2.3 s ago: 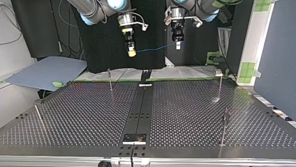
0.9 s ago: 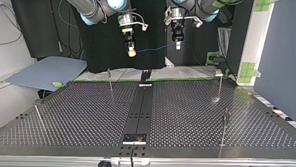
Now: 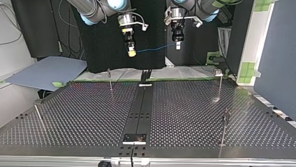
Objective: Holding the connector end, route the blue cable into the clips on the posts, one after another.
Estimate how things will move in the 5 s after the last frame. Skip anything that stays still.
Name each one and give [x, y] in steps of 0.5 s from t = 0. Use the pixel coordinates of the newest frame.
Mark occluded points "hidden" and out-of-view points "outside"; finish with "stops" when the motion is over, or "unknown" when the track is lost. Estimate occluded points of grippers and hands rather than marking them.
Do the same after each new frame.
blue cable: [166, 46] [166, 46] [166, 46] [166, 46] [167, 45] [168, 43] [169, 41] [168, 42] [170, 47] [173, 54] [176, 63]
robot's left gripper: [178, 48] [178, 48] [178, 48] [178, 48] [177, 48] [179, 48] [180, 44] [176, 44] [181, 46] [185, 53] [189, 65]
robot's right gripper: [132, 53] [132, 53] [132, 53] [132, 53] [138, 48] [138, 47] [138, 47] [135, 48] [140, 55] [144, 64] [142, 68]

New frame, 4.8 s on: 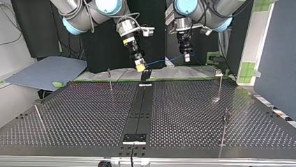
blue cable: [174, 58] [179, 68] [184, 73] [194, 78] [202, 88] [208, 94] [211, 98] [214, 102] [214, 103] stops
robot's left gripper: [187, 60] [192, 72] [206, 75] [219, 78] [228, 90] [238, 96] [252, 112] [248, 113] [243, 114] [245, 116] [245, 119]
robot's right gripper: [142, 67] [143, 72] [147, 80] [152, 89] [158, 95] [161, 97] [168, 99] [176, 104] [176, 100] [172, 101] [171, 102]

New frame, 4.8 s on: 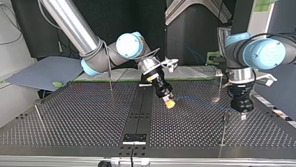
blue cable: [213, 104] [214, 105] [215, 107] [215, 108] [215, 116] [215, 115] [216, 117] [218, 113] stops
robot's left gripper: [243, 118] [247, 122] [249, 124] [251, 131] [251, 136] [248, 137] [249, 137] [249, 137] [252, 136] [253, 134] [251, 132]
robot's right gripper: [171, 102] [172, 103] [170, 107] [164, 112] [164, 116] [165, 121] [168, 122] [174, 120] [175, 118] [173, 118] [172, 117]

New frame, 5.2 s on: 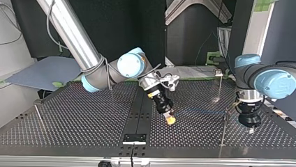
robot's left gripper: [251, 132] [245, 125] [241, 112] [238, 104] [239, 97] [230, 100] [229, 102] [231, 104] [231, 104] [219, 104] [209, 105]

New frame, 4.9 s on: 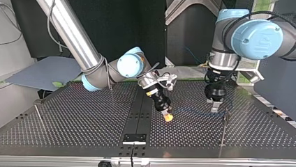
robot's left gripper: [213, 106] [208, 107] [214, 116] [213, 123] [213, 124] [213, 124] [215, 124] [214, 124] [214, 124] [214, 126] [212, 125]

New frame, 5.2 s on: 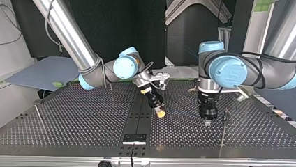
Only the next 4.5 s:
blue cable: [210, 117] [210, 115] [209, 113] [209, 111] [209, 111] [208, 111] [206, 111] [204, 110] [202, 106] [200, 102]
robot's left gripper: [209, 124] [201, 118] [194, 114] [186, 108] [180, 100] [174, 95] [169, 90] [166, 88] [159, 81] [150, 71]
robot's right gripper: [162, 111] [159, 110] [152, 105] [149, 101] [145, 95] [139, 86] [135, 78] [130, 73] [126, 70] [122, 66]

